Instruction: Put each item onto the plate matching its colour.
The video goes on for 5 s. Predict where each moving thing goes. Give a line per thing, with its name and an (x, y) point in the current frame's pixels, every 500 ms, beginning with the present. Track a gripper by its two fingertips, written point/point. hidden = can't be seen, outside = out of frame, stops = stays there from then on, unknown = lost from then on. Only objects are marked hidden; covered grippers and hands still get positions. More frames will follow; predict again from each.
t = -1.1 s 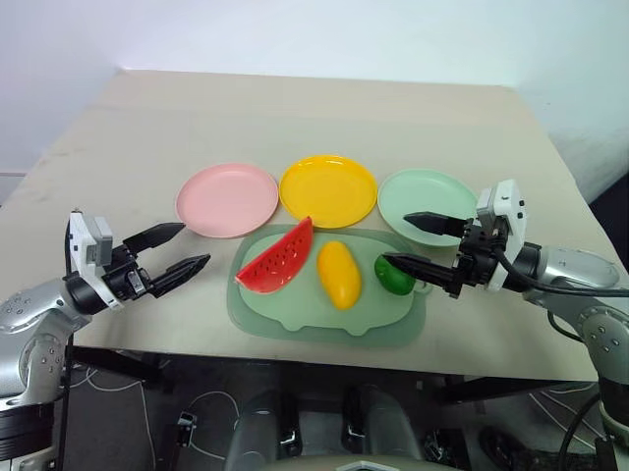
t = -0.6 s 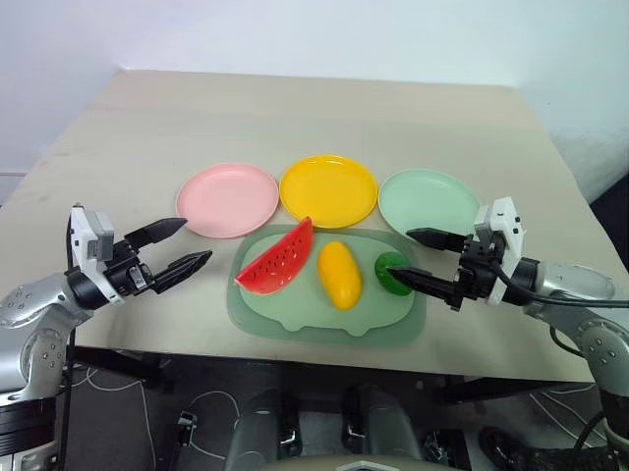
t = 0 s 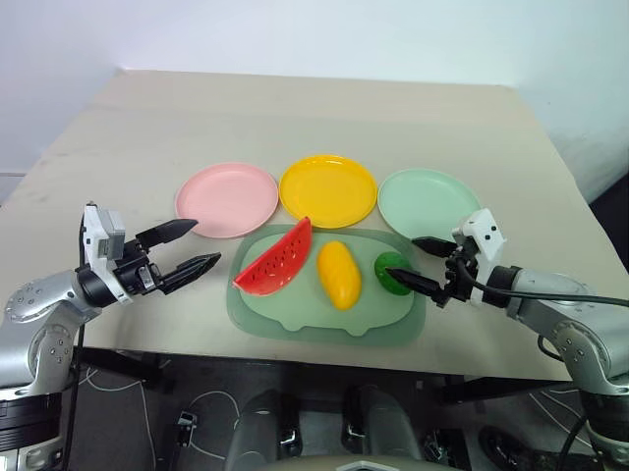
green lime: (395, 273) (394, 268) (399, 245) (413, 201) (411, 199) (408, 200) (405, 200) hidden hidden hidden (401, 200)
yellow mango: (339, 274) (339, 274) (338, 274) (335, 273) (333, 273) (332, 273) (329, 274) (336, 251) (342, 227) (341, 202) (317, 182)
red watermelon slice: (277, 261) (277, 261) (275, 261) (272, 260) (270, 261) (269, 262) (267, 262) (266, 262) stops
left gripper: (199, 222)/(221, 254) (198, 220)/(221, 253) (197, 221)/(221, 254) (197, 224)/(221, 256) (197, 224)/(221, 256) (201, 224)/(225, 257) (207, 227)/(230, 261) (209, 228)/(230, 265) (212, 229)/(231, 268) (212, 230)/(230, 270) (209, 227)/(230, 265)
right gripper: (411, 240)/(385, 269) (401, 250)/(378, 275) (407, 231)/(383, 252) (421, 186)/(397, 203) (419, 178)/(391, 197) (381, 216)/(354, 234) (343, 254)/(316, 270) (348, 235)/(322, 253) (352, 216)/(328, 235) (349, 194)/(326, 214) (324, 175)/(302, 194)

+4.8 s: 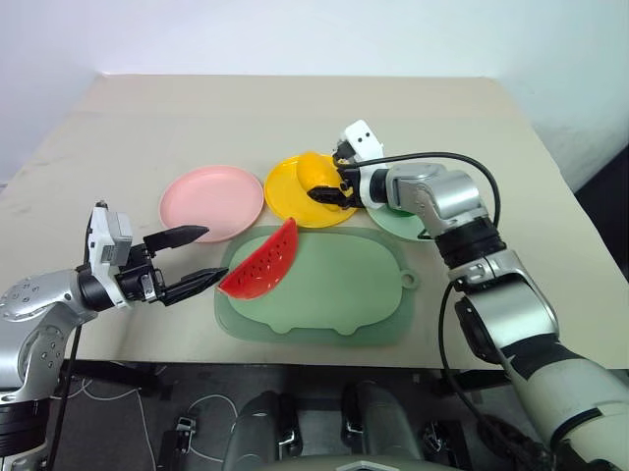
yellow mango: (321, 181) (310, 184) (309, 184) (313, 186) (317, 186) (319, 186) stops
red watermelon slice: (262, 263) (259, 264) (259, 265) (262, 263) (266, 263) (267, 263) (269, 261) (260, 246) (210, 183) (201, 174) (218, 190)
left gripper: (209, 230)/(229, 269) (207, 223)/(232, 259) (204, 222)/(229, 257) (205, 219)/(230, 255) (221, 207)/(247, 242) (244, 225)/(270, 257) (261, 248)/(285, 275) (253, 238)/(277, 260) (206, 182)/(232, 199) (197, 177)/(219, 186) (205, 186)/(233, 201)
right gripper: (329, 175)/(307, 192) (316, 177)/(296, 197) (330, 143)/(304, 165) (364, 183)/(341, 213) (373, 203)/(351, 236) (377, 208)/(354, 240) (382, 205)/(357, 236) (383, 204)/(358, 235) (377, 208)/(353, 242) (366, 212)/(344, 251) (366, 213)/(344, 252)

